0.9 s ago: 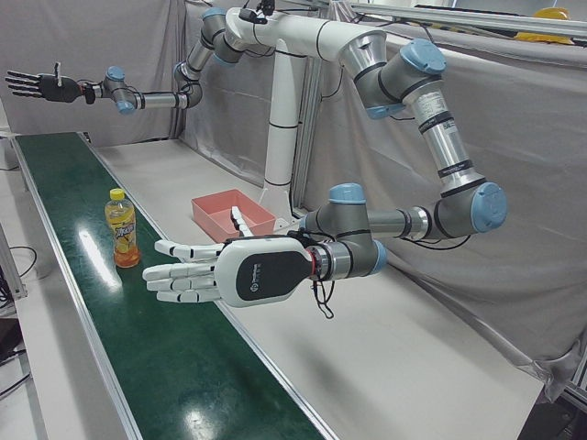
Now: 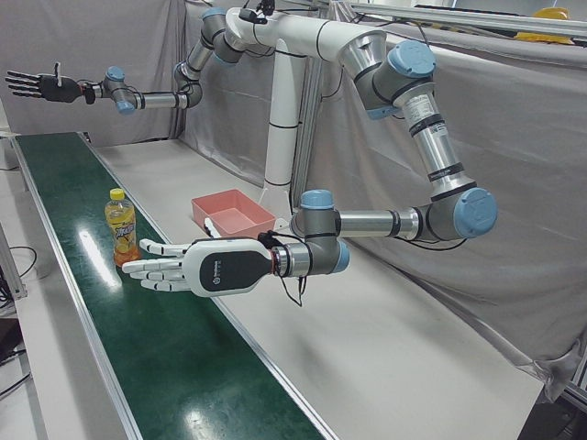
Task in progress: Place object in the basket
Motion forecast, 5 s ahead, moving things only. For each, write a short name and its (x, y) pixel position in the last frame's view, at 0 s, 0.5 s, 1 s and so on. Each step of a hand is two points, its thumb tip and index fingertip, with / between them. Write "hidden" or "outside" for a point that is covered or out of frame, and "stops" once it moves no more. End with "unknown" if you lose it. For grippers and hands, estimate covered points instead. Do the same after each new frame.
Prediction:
orange drink bottle with yellow cap: (122, 229) (122, 229) (122, 229) (122, 229) (122, 226) (123, 220) (124, 214) (140, 201) (161, 186) (181, 181) (201, 186)
right robot hand: (207, 219)/(141, 243) (194, 216)/(128, 242) (180, 214)/(116, 241) (164, 209)/(100, 234) (152, 204)/(92, 226) (141, 199)/(92, 215) (130, 193)/(92, 204) (144, 181)/(110, 191) (165, 168)/(135, 177) (185, 164)/(158, 172) (204, 170)/(180, 178)

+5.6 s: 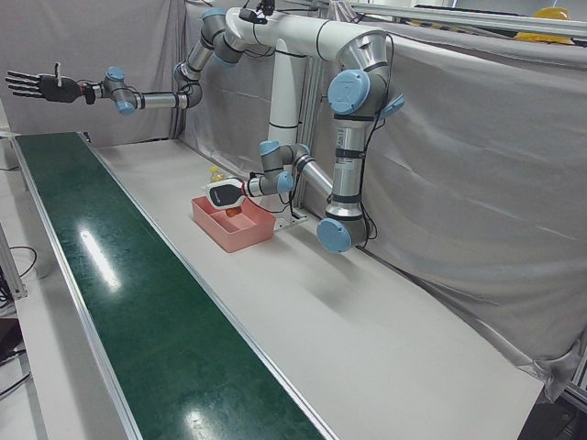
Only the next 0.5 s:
orange drink bottle with yellow cap: (225, 192) (232, 209)
right robot hand: (227, 178)/(207, 185) (228, 159)/(207, 189)

